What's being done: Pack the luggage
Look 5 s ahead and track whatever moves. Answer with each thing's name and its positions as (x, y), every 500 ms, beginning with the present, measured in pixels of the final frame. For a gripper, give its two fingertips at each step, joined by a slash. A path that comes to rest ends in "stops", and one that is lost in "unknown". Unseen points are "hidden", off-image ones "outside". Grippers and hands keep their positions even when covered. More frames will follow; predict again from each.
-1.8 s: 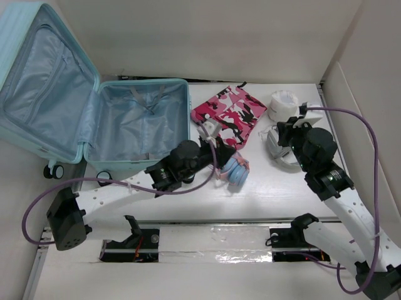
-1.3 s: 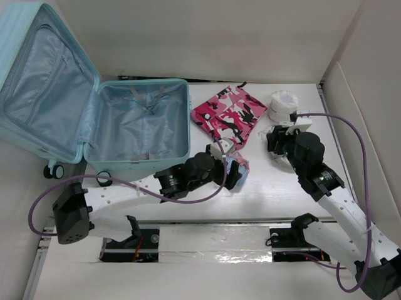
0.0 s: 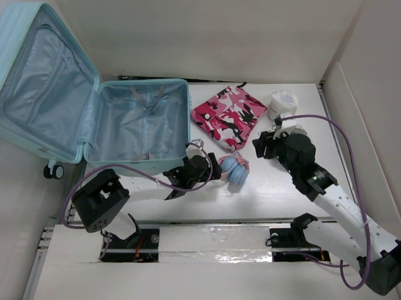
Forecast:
blue and pink cat-ear headphones: (231, 169) (233, 170) (221, 143) (177, 107) (145, 117) (143, 122) stops
grey-white headphones: (288, 146) (288, 146) (288, 146) (288, 146) (288, 146) (288, 146) (288, 146) (289, 147) (289, 154) (236, 132) (169, 101)
robot's left gripper: (205, 170)/(219, 168) (215, 167)/(218, 166) (219, 150)/(222, 150) (147, 106)/(149, 104) (128, 127)/(134, 117) (157, 107)/(166, 99) (229, 149)/(239, 151) (221, 154)/(230, 158) (204, 149)/(213, 152) (175, 146)/(183, 149) (150, 147)/(154, 148)
robot's right gripper: (253, 139)/(265, 136) (253, 139)/(265, 135) (258, 137)/(270, 134) (262, 137)/(265, 136) (263, 138)/(265, 138) (264, 140)/(279, 141) (282, 138)/(297, 144) (269, 133)/(287, 136) (268, 142)/(277, 143) (248, 123)/(257, 123) (153, 104)/(160, 99)

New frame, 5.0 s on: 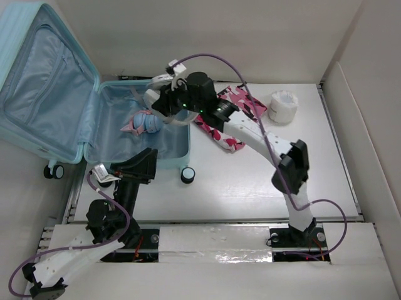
grey-white headphones: (169, 101) (169, 104) (169, 107) stops
white paper roll: (283, 106) (283, 106) (283, 106) (283, 106) (283, 107) (281, 109) (231, 121) (148, 138) (113, 145) (110, 146) (107, 146)
robot's left gripper: (150, 147)/(154, 148) (149, 147)/(154, 147) (151, 147)/(156, 147) (157, 147)/(164, 147) (160, 147)/(167, 147) (160, 147)/(168, 147) (161, 147)/(168, 148) (149, 145)/(155, 145) (145, 144)/(152, 143) (198, 127)/(203, 126) (219, 138)/(226, 136)
robot's right gripper: (153, 104)/(160, 99) (144, 115)/(155, 109) (171, 83)/(178, 79) (280, 81)/(300, 85) (273, 97)/(286, 96) (280, 99)/(280, 99) (250, 88)/(250, 88) (142, 89)/(143, 88) (155, 113)/(164, 108) (252, 115)/(252, 115) (260, 116)/(275, 120)

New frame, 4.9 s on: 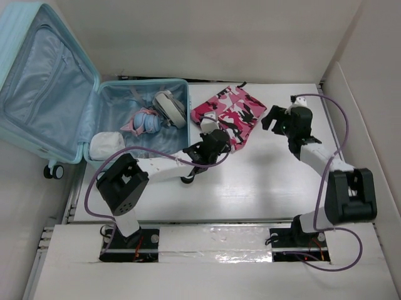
pink camouflage garment: (229, 117) (229, 117) (244, 124) (259, 133) (259, 133) (262, 132) (238, 113) (175, 82) (138, 107) (128, 118) (125, 120)
robot's left gripper: (221, 139)/(223, 138) (216, 138)/(227, 135) (218, 138)/(230, 135) (223, 142)/(236, 138) (227, 140)/(239, 136) (238, 134)/(238, 134) (245, 103)/(246, 103) (149, 60)/(150, 60) (109, 105)/(109, 104) (98, 131)/(102, 127) (89, 117)/(89, 117)
robot's right gripper: (262, 119)/(278, 123) (252, 120)/(258, 123) (268, 131)/(268, 131) (278, 134)/(289, 144) (289, 125)/(304, 132) (288, 116)/(305, 120) (285, 115)/(303, 118) (284, 116)/(301, 118) (278, 118)/(296, 119) (276, 120)/(293, 119) (270, 123)/(270, 123)

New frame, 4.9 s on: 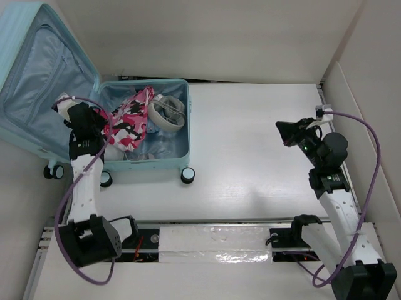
light blue suitcase: (91, 101) (91, 101) (91, 101) (93, 101) (96, 99) (116, 102) (136, 114) (140, 117) (142, 117) (146, 116) (187, 116)
robot's left gripper: (91, 122)/(96, 117) (50, 139)/(57, 127) (39, 157)/(45, 144) (31, 144)/(35, 135) (32, 138)/(33, 138) (104, 108)/(104, 108) (169, 118)/(181, 126) (102, 67)/(106, 65) (55, 107)/(59, 102) (76, 125)/(80, 121) (132, 133)/(135, 130)
robot's right gripper: (276, 121)/(277, 121) (255, 130)/(255, 130) (252, 130)/(253, 130) (252, 130)/(252, 130) (254, 129)/(254, 129) (253, 131)/(253, 131) (249, 128)/(251, 127) (231, 129)/(231, 129) (224, 127)/(224, 127) (221, 119)/(222, 119) (250, 108)/(257, 108)

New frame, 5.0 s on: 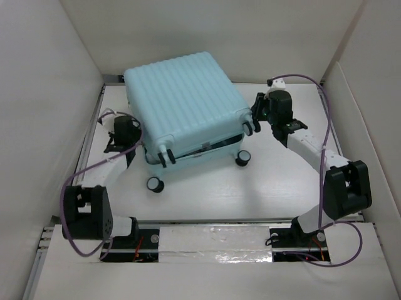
light blue suitcase: (187, 116) (205, 115) (216, 115) (216, 115) (216, 115) (216, 119) (210, 126) (214, 124) stops
robot's left gripper: (132, 133)/(135, 130) (172, 153)/(175, 150) (167, 137)/(180, 130) (132, 79)/(144, 69) (147, 108)/(157, 100) (154, 149)/(165, 141) (167, 169)/(184, 164) (178, 160)/(184, 158) (173, 175)/(181, 172) (174, 167)/(182, 164) (180, 164)/(185, 162)
robot's right gripper: (250, 108)/(257, 108) (272, 104)/(289, 106) (276, 125)/(276, 125) (271, 131)/(273, 131) (263, 133)/(265, 133) (258, 100)/(265, 100) (220, 73)/(238, 70) (249, 137)/(249, 137) (242, 172)/(245, 170) (237, 178)/(242, 174) (235, 175)/(237, 174)

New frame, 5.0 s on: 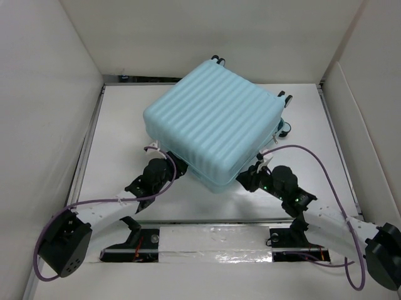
light blue suitcase: (214, 124) (216, 122) (229, 123) (239, 123) (242, 123) (243, 123) (246, 122) (237, 116) (227, 109) stops
robot's left gripper: (180, 164)/(185, 162) (184, 161)/(186, 160) (186, 158)/(189, 157) (190, 157)/(191, 156) (182, 157)/(194, 154) (193, 151)/(199, 150) (194, 147)/(197, 146) (190, 167)/(190, 167) (184, 152)/(193, 148) (187, 148)/(194, 143) (193, 145)/(196, 142)
robot's right gripper: (235, 175)/(237, 174) (236, 173)/(236, 173) (225, 189)/(225, 189) (218, 186)/(218, 186) (234, 188)/(244, 183) (265, 170)/(267, 170) (298, 154)/(300, 156) (280, 144)/(282, 145) (273, 129)/(277, 130) (254, 152)/(255, 152) (243, 168)/(245, 167)

